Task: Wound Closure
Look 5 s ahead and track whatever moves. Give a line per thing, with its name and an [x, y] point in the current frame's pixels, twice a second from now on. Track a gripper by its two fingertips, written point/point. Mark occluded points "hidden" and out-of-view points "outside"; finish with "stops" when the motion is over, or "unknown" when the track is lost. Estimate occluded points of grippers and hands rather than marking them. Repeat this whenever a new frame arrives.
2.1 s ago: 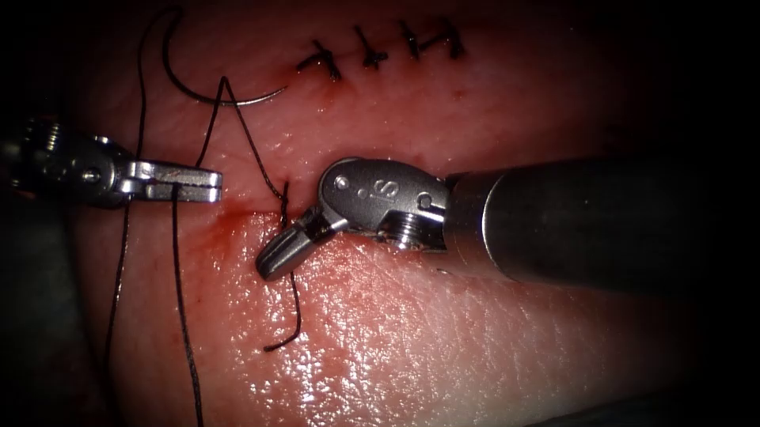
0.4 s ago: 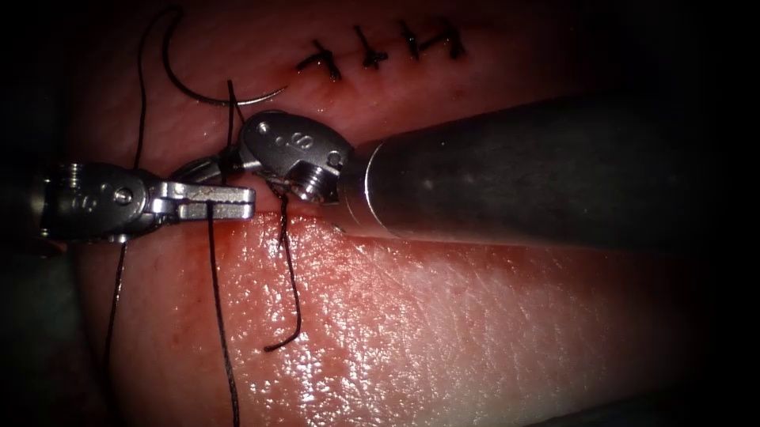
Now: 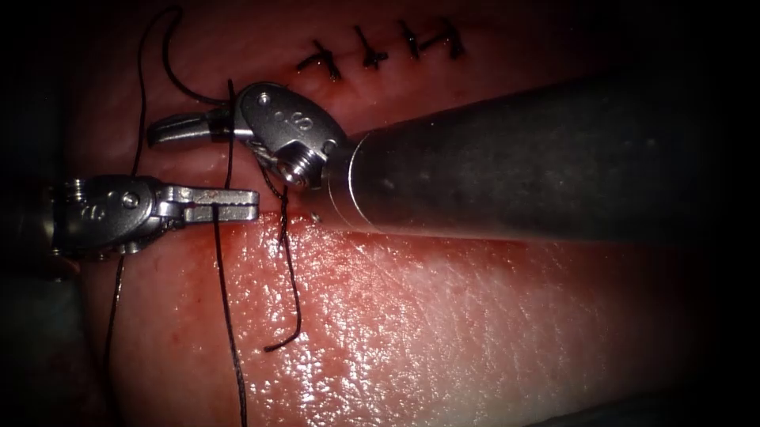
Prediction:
black suture thread: [216, 223] [215, 222] [216, 221] [215, 222] [218, 222] [214, 227] [210, 232] [210, 240] [211, 247] stops
left gripper: [258, 198]/[258, 213] [251, 178]/[251, 192] [246, 172]/[247, 185] [245, 158]/[246, 171] [250, 148]/[250, 161] [249, 154]/[249, 168] [247, 160]/[247, 174] [251, 199]/[249, 212] [252, 222]/[251, 236] [249, 229]/[247, 243] [246, 227]/[244, 241]
right gripper: [148, 129]/[150, 141] [157, 102]/[158, 115] [188, 97]/[190, 110] [221, 126]/[224, 140] [227, 149]/[236, 167] [229, 187]/[262, 223] [230, 225]/[289, 279] [240, 270]/[304, 308] [246, 327]/[313, 353] [259, 351]/[325, 363] [268, 343]/[315, 351]

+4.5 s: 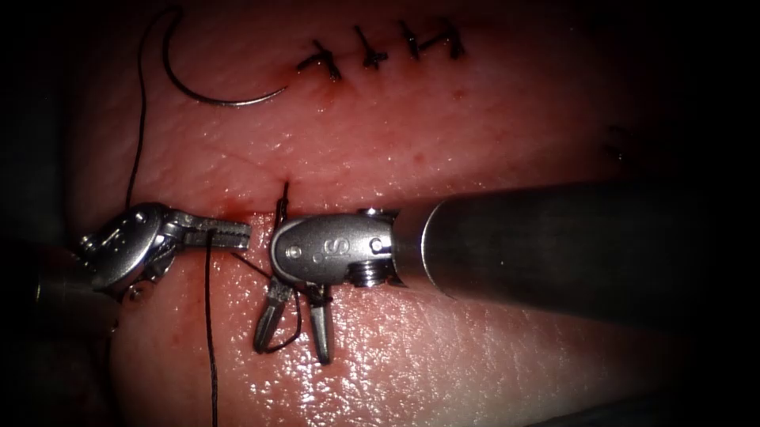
left gripper: [249, 229]/[247, 243] [246, 227]/[244, 241] [243, 225]/[240, 240] [240, 226]/[237, 241] [239, 238]/[236, 254] [239, 251]/[236, 268] [240, 252]/[237, 269] [241, 255]/[238, 272] [240, 277]/[236, 292] [239, 309]/[235, 325] [236, 333]/[233, 350]
right gripper: [259, 351]/[325, 363] [268, 343]/[315, 351] [278, 334]/[305, 339] [284, 322]/[296, 324] [282, 295]/[294, 297] [279, 267]/[291, 271] [277, 256]/[289, 260] [276, 244]/[288, 248] [276, 214]/[287, 218] [268, 186]/[281, 192] [272, 161]/[284, 167]

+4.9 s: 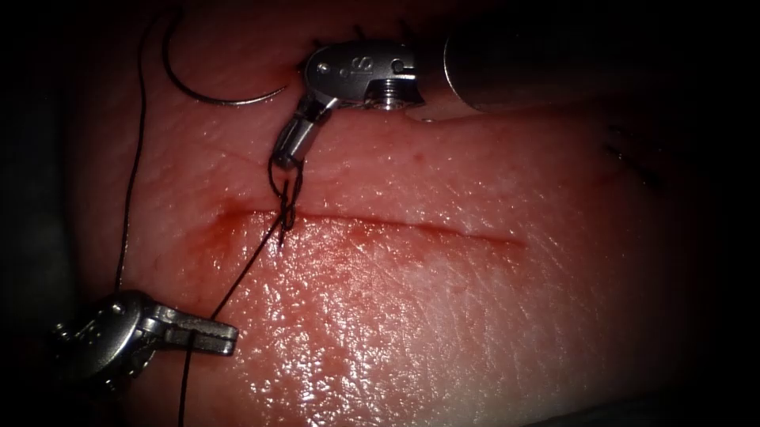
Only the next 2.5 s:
right gripper: [273, 163]/[285, 168] [269, 154]/[280, 161] [265, 146]/[276, 153] [262, 138]/[273, 146] [265, 130]/[276, 138] [267, 126]/[278, 134]

